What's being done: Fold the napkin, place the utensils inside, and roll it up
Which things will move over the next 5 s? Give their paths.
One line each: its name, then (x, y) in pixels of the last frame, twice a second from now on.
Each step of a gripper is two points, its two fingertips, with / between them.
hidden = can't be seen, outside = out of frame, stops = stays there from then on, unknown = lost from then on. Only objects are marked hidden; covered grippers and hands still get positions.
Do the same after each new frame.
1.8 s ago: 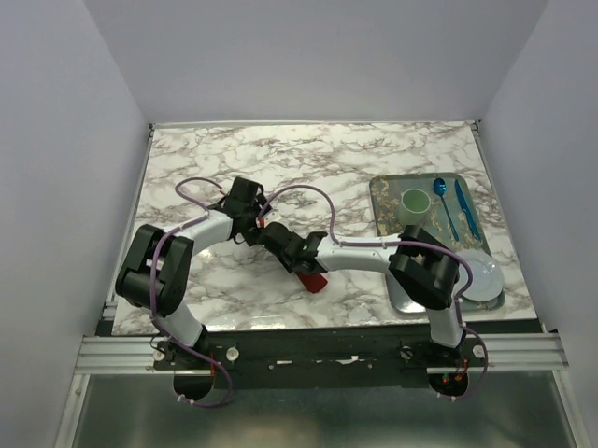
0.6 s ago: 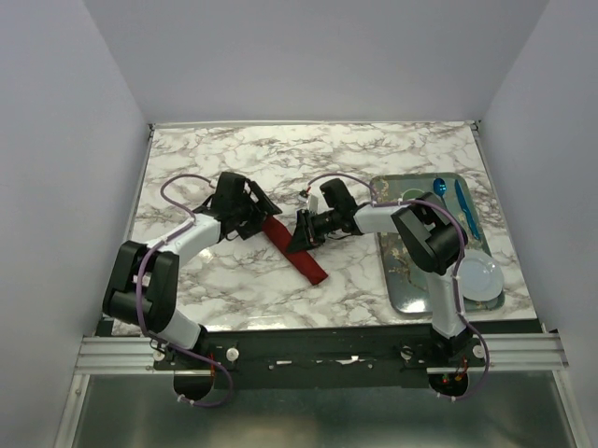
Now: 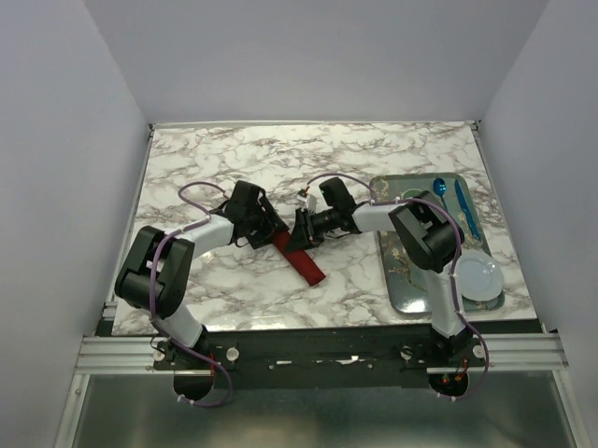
robot's right gripper: (286, 250)/(290, 251) (283, 248)/(302, 241) (284, 255)/(305, 237) (292, 247)/(297, 243) (290, 246)/(295, 245) (286, 249)/(295, 249) (274, 257)/(296, 242) (282, 250)/(299, 236) (292, 244)/(296, 242) (286, 247)/(290, 246) (285, 247)/(297, 245)

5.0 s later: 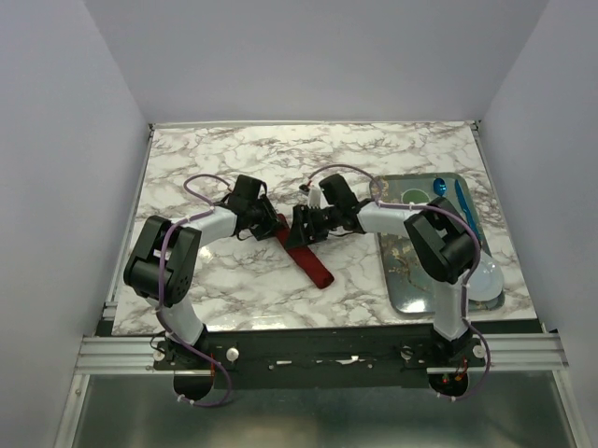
rolled dark red napkin: (302, 253) (298, 255) (298, 255) (305, 248) (301, 253) (299, 255) (299, 254) (298, 251) (300, 248) (314, 226) (326, 202)
robot's left gripper: (275, 233)/(285, 227) (276, 234)/(283, 229) (275, 234)/(283, 228) (268, 234)/(286, 223) (275, 234)/(292, 222) (279, 233)/(286, 229) (279, 233)/(285, 229) (279, 233)/(287, 228) (257, 229)/(275, 213) (237, 212)/(254, 196) (247, 228)/(263, 213)
robot's right gripper: (285, 247)/(297, 245) (278, 259)/(300, 241) (289, 253)/(301, 240) (294, 247)/(300, 244) (289, 247)/(294, 246) (286, 249)/(296, 247) (277, 258)/(296, 245) (289, 252)/(301, 242) (291, 249)/(300, 243) (305, 230)/(314, 225) (322, 197)/(332, 195)

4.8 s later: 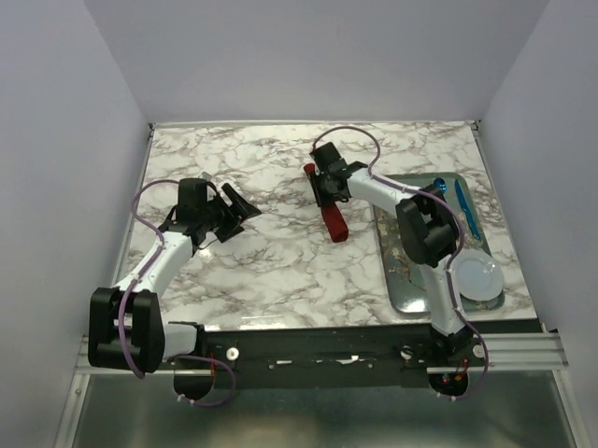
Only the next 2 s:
robot's left gripper: (244, 227)/(260, 212) (253, 227)/(269, 212) stops
robot's right gripper: (320, 204)/(329, 201) (321, 191)/(335, 188) (316, 193)/(338, 187) (312, 191)/(336, 184) (311, 175)/(336, 167)

